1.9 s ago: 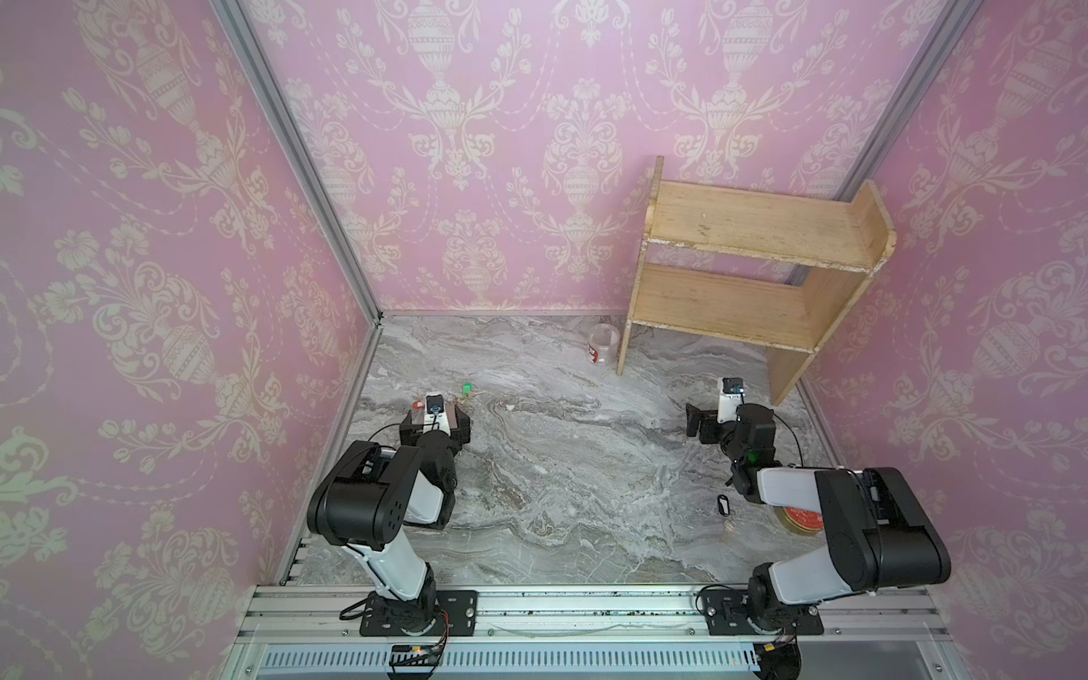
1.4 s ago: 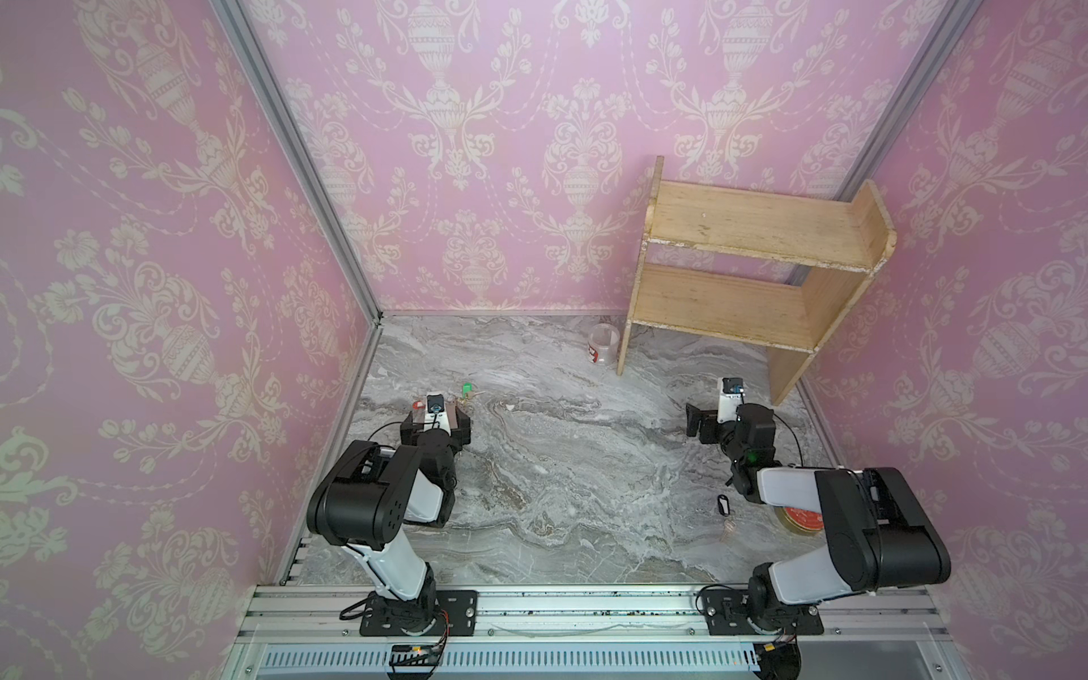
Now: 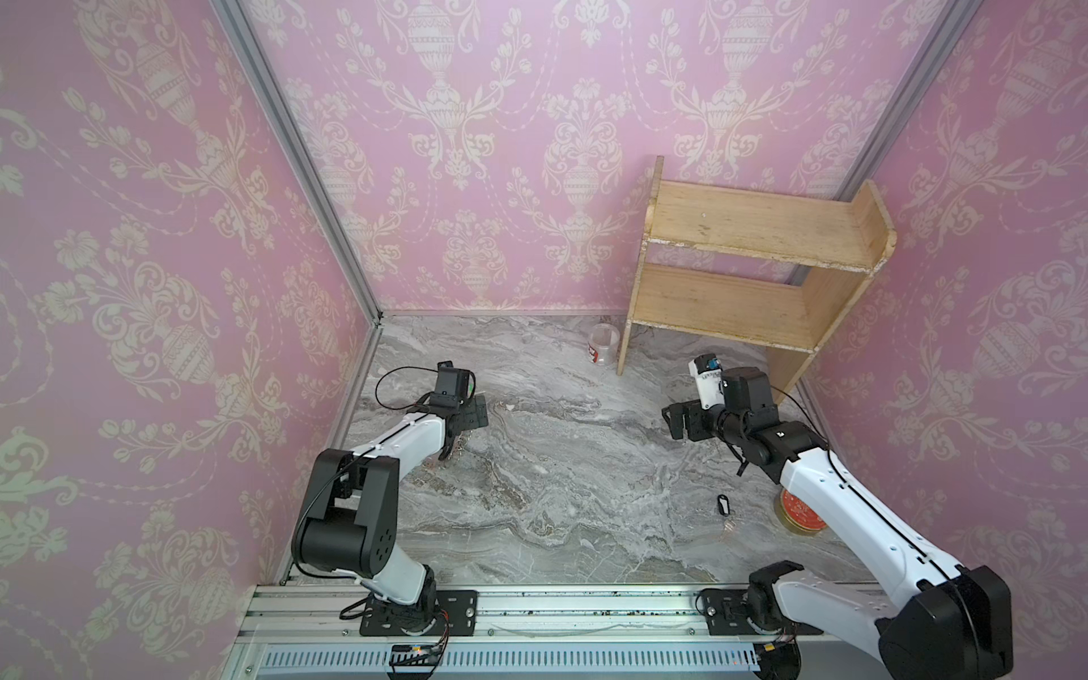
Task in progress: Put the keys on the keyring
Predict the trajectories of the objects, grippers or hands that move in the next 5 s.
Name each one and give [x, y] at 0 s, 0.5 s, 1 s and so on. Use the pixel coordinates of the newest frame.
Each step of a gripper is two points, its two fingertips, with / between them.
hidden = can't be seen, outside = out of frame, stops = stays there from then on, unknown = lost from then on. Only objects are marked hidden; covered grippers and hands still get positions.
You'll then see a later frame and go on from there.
large metal keyring with colored key tags: [437, 420] [439, 432] [453, 445] [515, 454] [554, 440] [559, 432] [549, 430] stops
robot's left gripper: [436, 416]/[476, 409] [441, 422]/[478, 412] [461, 426]/[494, 413] [523, 442]/[554, 428] [570, 415]/[598, 401] [548, 415]/[581, 410] [571, 425]/[593, 431] [584, 424]/[600, 427] [586, 430]/[597, 432] [587, 429]/[587, 429] [585, 423]/[585, 423]

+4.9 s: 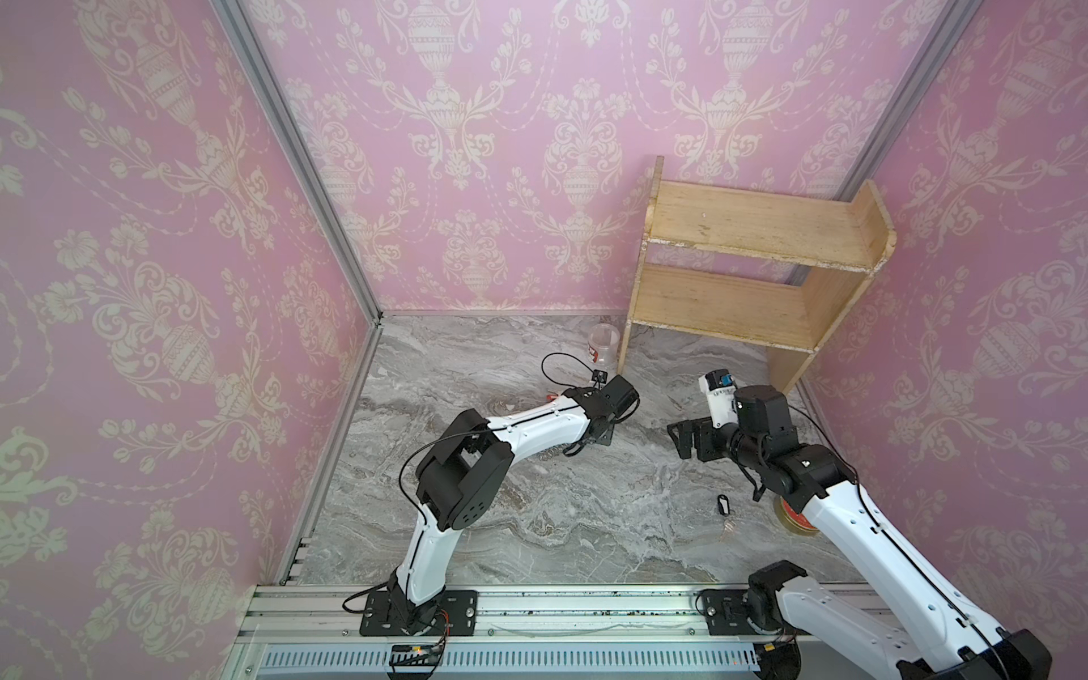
large metal keyring with colored key tags: [544, 428] [568, 440] [593, 452] [617, 464] [599, 485] [585, 501] [585, 501] [585, 501] [585, 501] [589, 497] [603, 482]
robot's left gripper: [586, 425]/[586, 426] [588, 414]/[588, 415] [592, 422]/[592, 422] [610, 427]/[611, 428] [616, 426]/[617, 427] [593, 428]/[608, 449] [607, 474]/[620, 487] [620, 472]/[628, 479] [614, 482]/[621, 489] stops
robot's right gripper: [669, 428]/[710, 420] [657, 423]/[696, 414] [643, 420]/[672, 392] [625, 434]/[638, 406] [625, 439]/[630, 421] [634, 441]/[655, 422] [663, 450]/[694, 445] [675, 446]/[707, 445] stops

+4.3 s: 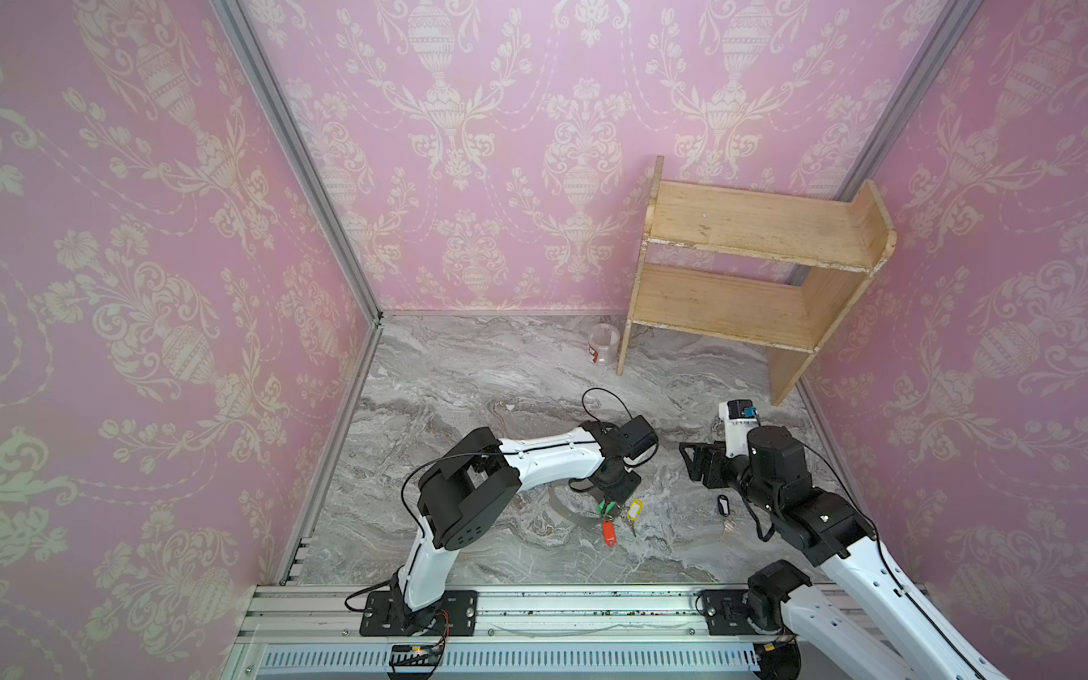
large metal keyring with colored key tags: [585, 501] [599, 487] [613, 473] [626, 459] [635, 460] [616, 465] [622, 468] [639, 486] [641, 489] stops
robot's left gripper: [613, 484]/[621, 490] [619, 483]/[620, 483] [614, 463]/[614, 463] [615, 442]/[615, 443] [622, 446]/[623, 446] [627, 439]/[627, 440] [627, 438]/[627, 439] [629, 444]/[629, 444] [636, 455]/[636, 455] stops
robot's right gripper: [681, 445]/[712, 445] [680, 446]/[712, 446] [664, 447]/[692, 443] [646, 455]/[665, 430] [657, 442]/[671, 411] [635, 462]/[645, 432] [632, 488]/[640, 456] [657, 467]/[668, 438] [650, 455]/[656, 435] [645, 457]/[648, 441] [642, 458]/[643, 452]

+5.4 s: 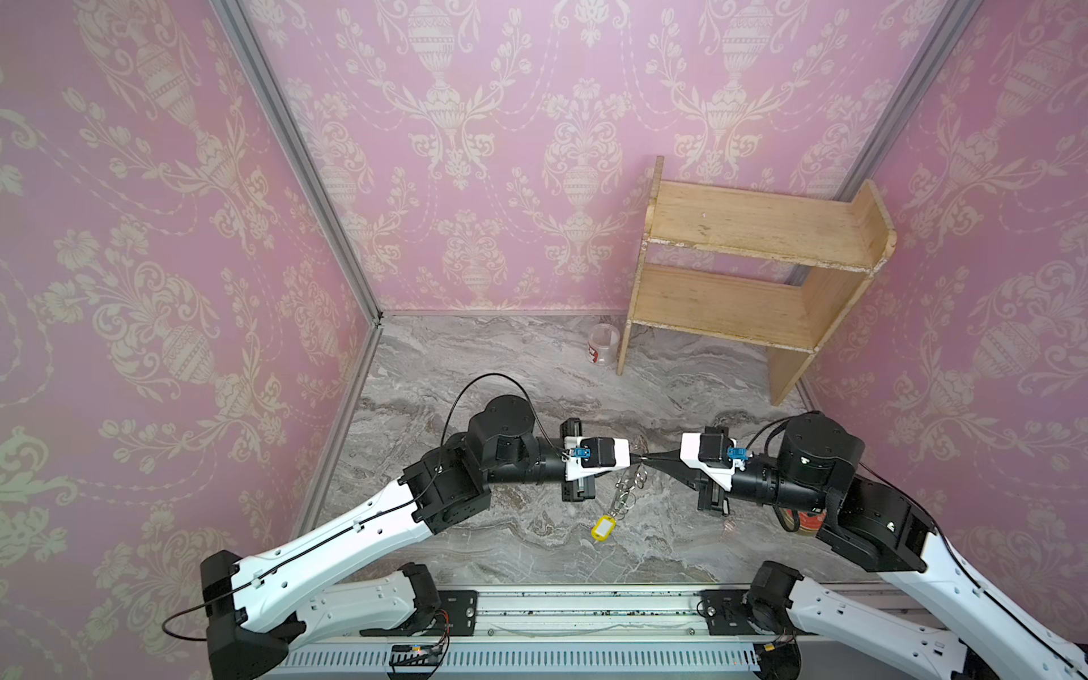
large metal keyring with colored key tags: [624, 491] [626, 490] [627, 490] [628, 492] [631, 488] [632, 481] [645, 484] [634, 463] [631, 453] stops
robot's left gripper: [638, 458]/[638, 459] [634, 449]/[635, 458] [633, 451]/[635, 464] [637, 452]/[638, 458] [640, 453]/[640, 454] [628, 438]/[629, 439] [635, 442]/[635, 443] [642, 436]/[642, 437] [649, 428]/[649, 429] stops
robot's right gripper: [642, 458]/[642, 458] [641, 457]/[641, 457] [641, 456]/[641, 456] [639, 457]/[639, 457] [643, 457]/[643, 456] [665, 472]/[674, 438] [658, 449]/[665, 429] [650, 448]/[655, 429] stops

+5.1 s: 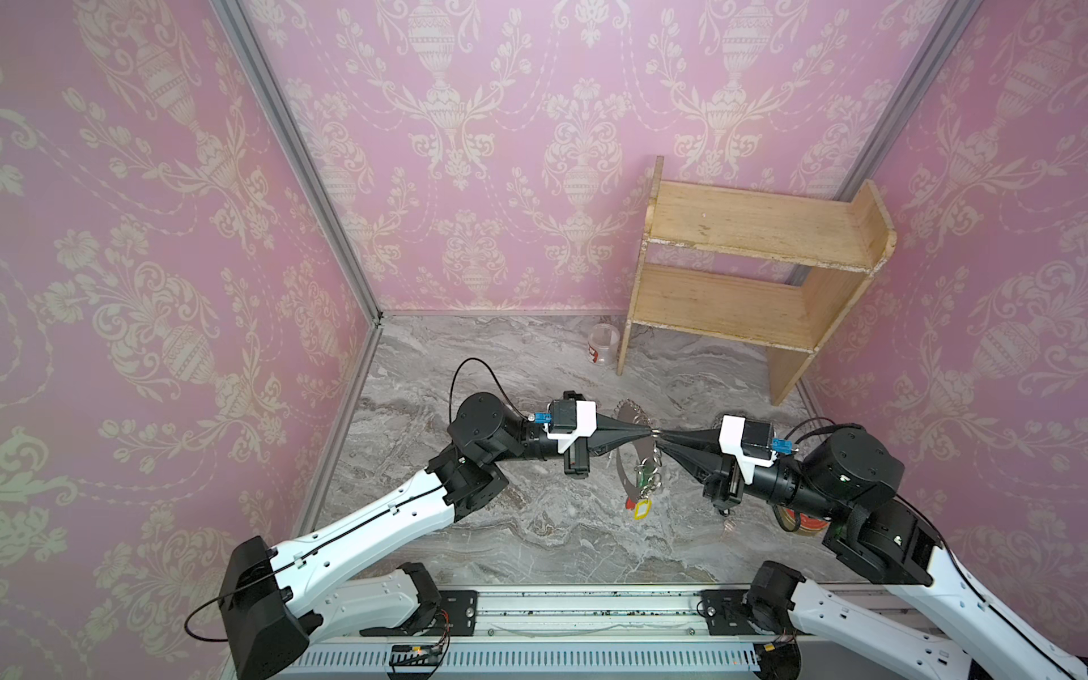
large metal keyring with colored key tags: [637, 454] [637, 465] [644, 475] [660, 503] [680, 535] [680, 535] [649, 524] [618, 495] [616, 491] [580, 503] [535, 509]
robot's left gripper: [649, 430]/[649, 431] [649, 430]/[649, 431] [646, 431]/[647, 443] [648, 426]/[649, 445] [614, 427]/[626, 453] [585, 424]/[607, 448] [558, 422]/[583, 445] [531, 425]/[560, 445] [505, 430]/[541, 445] [478, 441]/[519, 451] [477, 445]/[519, 454]
robot's right gripper: [653, 442]/[655, 434] [654, 437]/[654, 437] [654, 442]/[654, 441] [656, 441]/[656, 441] [646, 452]/[664, 436] [635, 504]/[674, 505] [594, 490]/[632, 491] [556, 461]/[591, 454] [588, 525]/[623, 507] [541, 529]/[575, 511] [500, 491]/[532, 478]

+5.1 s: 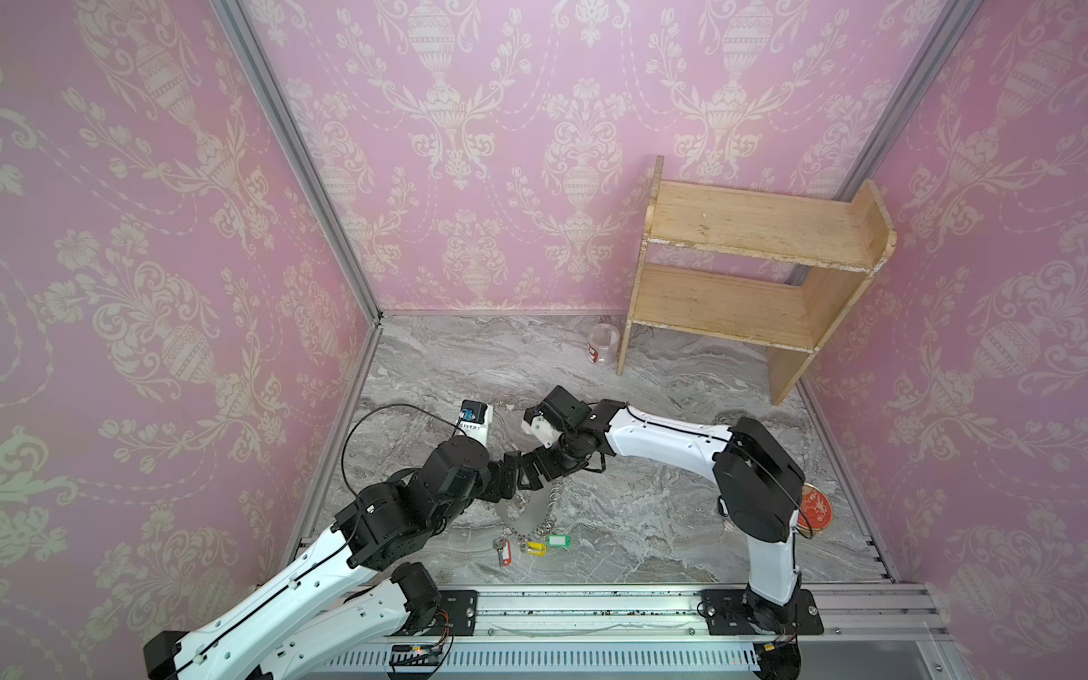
robot's left gripper: [477, 446]/[519, 455] [490, 461]/[529, 466] [482, 464]/[521, 466] [500, 470]/[535, 474] [544, 485]/[566, 495] [561, 500]/[572, 507] [555, 494]/[571, 505] [552, 494]/[565, 504] stops
robot's right gripper: [518, 486]/[550, 471] [538, 470]/[569, 446] [521, 476]/[550, 447] [536, 461]/[566, 435] [556, 441]/[587, 421] [604, 453]/[637, 437] stops

